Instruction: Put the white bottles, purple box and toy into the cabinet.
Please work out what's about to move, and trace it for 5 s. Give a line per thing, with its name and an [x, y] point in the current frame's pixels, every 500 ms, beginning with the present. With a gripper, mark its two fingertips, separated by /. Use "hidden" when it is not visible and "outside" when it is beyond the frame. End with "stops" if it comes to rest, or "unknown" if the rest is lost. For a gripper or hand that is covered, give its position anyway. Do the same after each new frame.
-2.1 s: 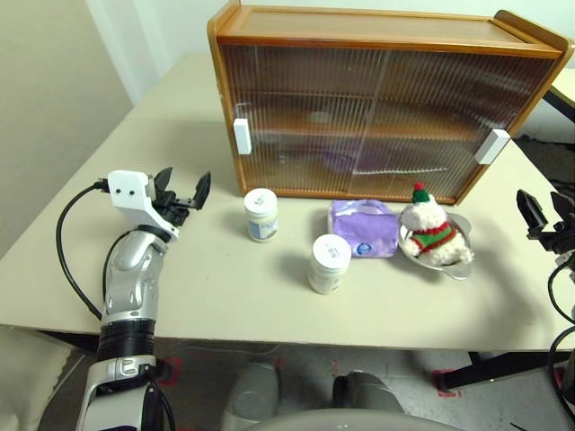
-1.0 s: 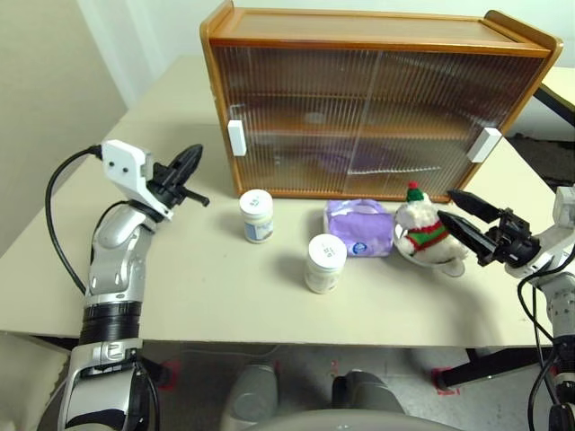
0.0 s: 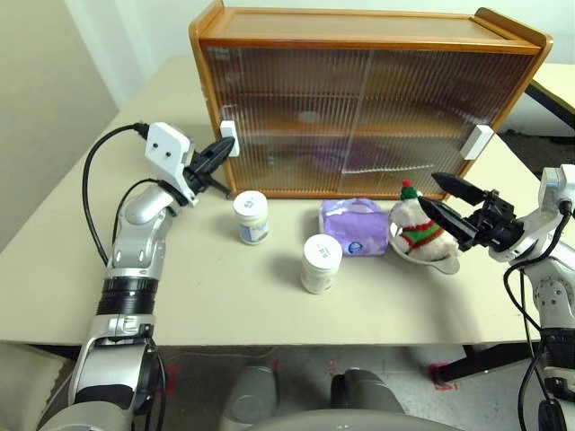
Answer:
ribbed glass sliding door: [289, 119] [290, 119] [292, 119] [297, 119] [299, 119] [301, 119] [337, 119] [370, 119] [385, 119] [375, 117] [384, 118]
white bottle with blue label: [252, 217] [252, 217] [253, 216] [253, 216] [252, 217] [251, 217] [249, 218] [246, 218] [238, 219] [233, 222] [239, 219]
white bottle with pale label: [321, 264] [322, 264] [323, 264] [323, 264] [322, 264] [320, 264] [319, 264] [316, 263] [309, 262] [304, 261] [309, 261]
purple tissue pack: [354, 227] [355, 227] [356, 227] [356, 227] [355, 227] [353, 227] [351, 226] [348, 225] [340, 223] [334, 222] [341, 223]
left gripper: [231, 136]/[234, 139] [228, 139]/[232, 142] [224, 144]/[227, 146] [230, 140]/[234, 143] [231, 137]/[235, 139] [232, 134]/[235, 136] [267, 135]/[271, 137] [302, 136]/[305, 139] [332, 137]/[335, 141] [298, 129]/[302, 133] [220, 141]/[223, 144]
right gripper: [418, 198]/[431, 174] [420, 200]/[432, 176] [423, 204]/[433, 179] [424, 206]/[435, 182] [423, 208]/[434, 184] [420, 209]/[432, 185] [422, 208]/[435, 184] [424, 208]/[438, 184] [431, 208]/[447, 184] [426, 207]/[438, 181] [413, 208]/[422, 184]

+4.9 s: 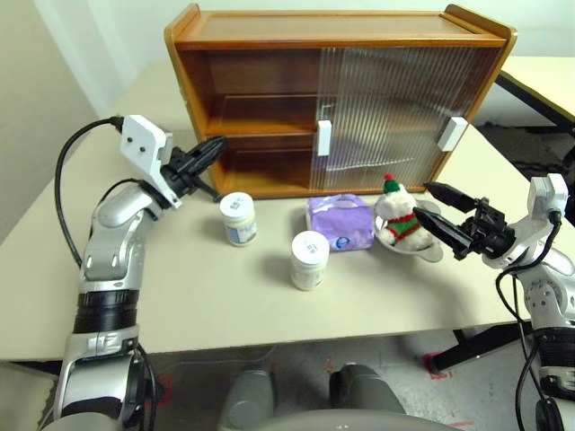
white bottle with blue label: [238, 219] [242, 218] [243, 218] [240, 218] [240, 218] [240, 211] [258, 169] [265, 163] [269, 160] stops
left gripper: [223, 136]/[226, 140] [202, 174]/[211, 182] [202, 216]/[229, 237] [225, 221]/[251, 241] [231, 214]/[261, 232] [231, 209]/[262, 225] [248, 171]/[277, 184] [254, 166]/[281, 177] [257, 163]/[283, 173] stops
right gripper: [413, 208]/[423, 184] [410, 210]/[420, 185] [409, 212]/[418, 187] [406, 210]/[415, 185] [405, 207]/[415, 182] [400, 206]/[409, 181] [396, 204]/[406, 179] [391, 209]/[403, 182] [387, 216]/[401, 185] [384, 217]/[398, 187] [381, 219]/[395, 189]

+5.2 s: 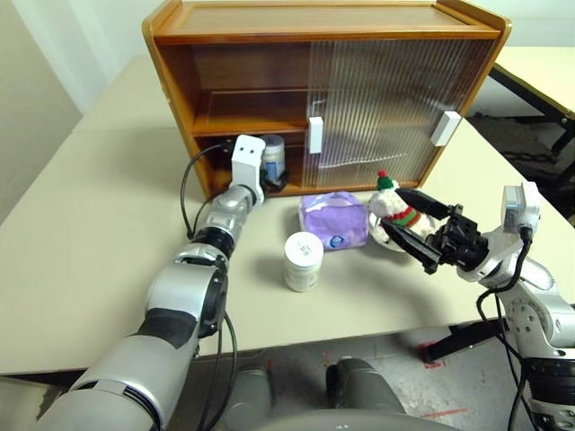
white bottle with blue label: [272, 159] [271, 159] [272, 159] [275, 159] [288, 157] [297, 157] stops
white bottle with pale label: [303, 261] [304, 261] [305, 260] [305, 260] [304, 261] [302, 261] [299, 261] [300, 260] [300, 260] [302, 257] [279, 214]
left gripper: [257, 163]/[288, 172] [251, 167]/[281, 175] [250, 166]/[267, 170] [256, 165]/[261, 167] [269, 163]/[273, 164] [272, 165]/[277, 167] [252, 193]/[259, 208] [250, 238]/[261, 273] [282, 249]/[291, 289] [301, 251]/[310, 285] [272, 214]/[291, 234]
right gripper: [380, 220]/[394, 189] [374, 220]/[388, 189] [370, 220]/[383, 191] [368, 222]/[381, 192] [369, 224]/[382, 194] [370, 225]/[383, 194] [371, 222]/[385, 190] [375, 222]/[387, 191] [378, 227]/[389, 196] [377, 227]/[389, 195] [375, 223]/[387, 191]

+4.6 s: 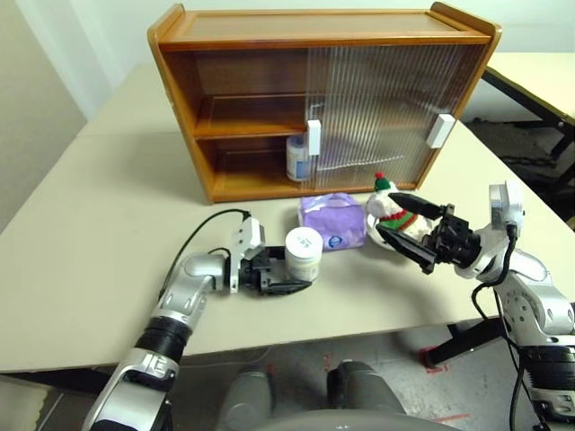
white bottle with pale label: [304, 256] [272, 203] [259, 172] [258, 163] [257, 160] [254, 160] stops
purple tissue pack: [332, 221] [329, 220] [328, 219] [328, 219] [328, 219] [328, 219] [328, 219] [328, 219] [328, 219] [324, 220] [301, 201]
left gripper: [304, 252]/[312, 283] [264, 205]/[285, 222] [246, 176]/[273, 186] [246, 166]/[272, 175] [244, 164]/[270, 173] [240, 163]/[271, 171] [236, 164]/[269, 172] [238, 181]/[268, 190] [271, 202]/[296, 209] [298, 216]/[307, 220] [275, 199]/[280, 202]
right gripper: [376, 225]/[388, 194] [375, 222]/[387, 191] [373, 221]/[386, 189] [372, 223]/[386, 192] [374, 223]/[387, 191] [375, 223]/[389, 191] [373, 219]/[386, 189] [370, 215]/[383, 186] stops

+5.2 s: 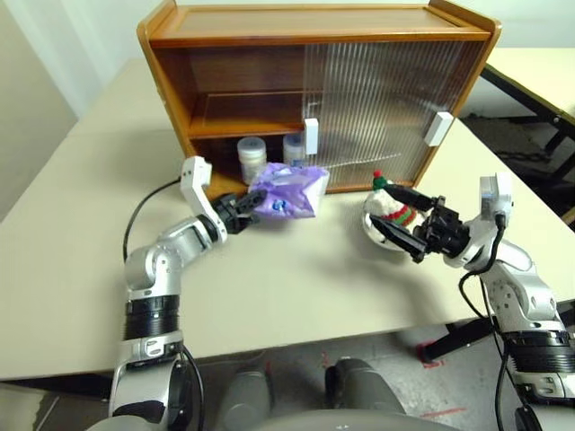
purple tissue pack: [289, 191] [258, 116] [255, 85] [269, 102] [270, 102] [270, 102] [267, 100] [262, 92] [259, 91] [260, 92] [254, 92]
left gripper: [261, 189]/[267, 192] [226, 121]/[233, 124] [226, 89]/[231, 92] [212, 89]/[246, 79] [199, 77]/[238, 73] [261, 113]/[267, 115] [269, 115]/[274, 117] [257, 104]/[263, 107] [264, 111]/[273, 117] [279, 123]/[285, 128] [324, 137]/[328, 141]

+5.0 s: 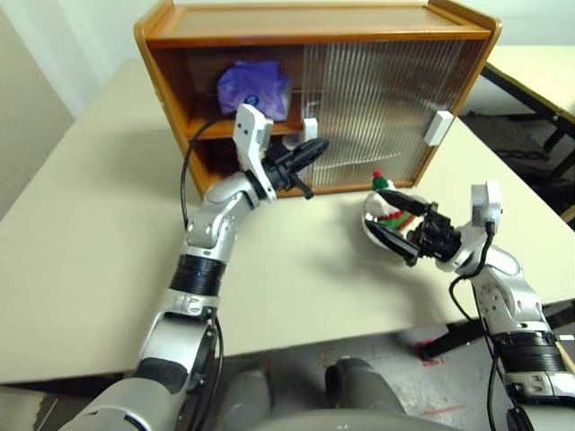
ribbed glass sliding door: [370, 113] [369, 112] [357, 111] [331, 113] [295, 117] [251, 120] [243, 121] [248, 120] [252, 119] [257, 118] [261, 118]
white bottle with blue label: [295, 156] [295, 156] [286, 157] [286, 157] [286, 157] [288, 156] [293, 156] [297, 156] [300, 156] [304, 156] [306, 156]
purple tissue pack: [254, 92] [254, 92] [243, 92] [241, 92] [241, 92] [244, 92] [249, 92] [253, 91] [257, 90] [261, 90] [264, 90]
left gripper: [324, 137]/[328, 141] [323, 135]/[327, 138] [314, 135]/[317, 138] [290, 136]/[295, 138] [257, 138]/[261, 141] [216, 147]/[220, 150] [204, 151]/[208, 154] [213, 163]/[224, 170] [220, 178]/[241, 192] [227, 194]/[258, 215] [240, 194]/[265, 227]
right gripper: [365, 220]/[377, 190] [365, 219]/[377, 190] [362, 217]/[376, 189] [360, 219]/[373, 189] [358, 223]/[370, 192] [356, 222]/[367, 191] [353, 222]/[363, 191] [389, 195]/[398, 173] [436, 163]/[443, 152] [482, 131]/[487, 131] [468, 129]/[473, 129]

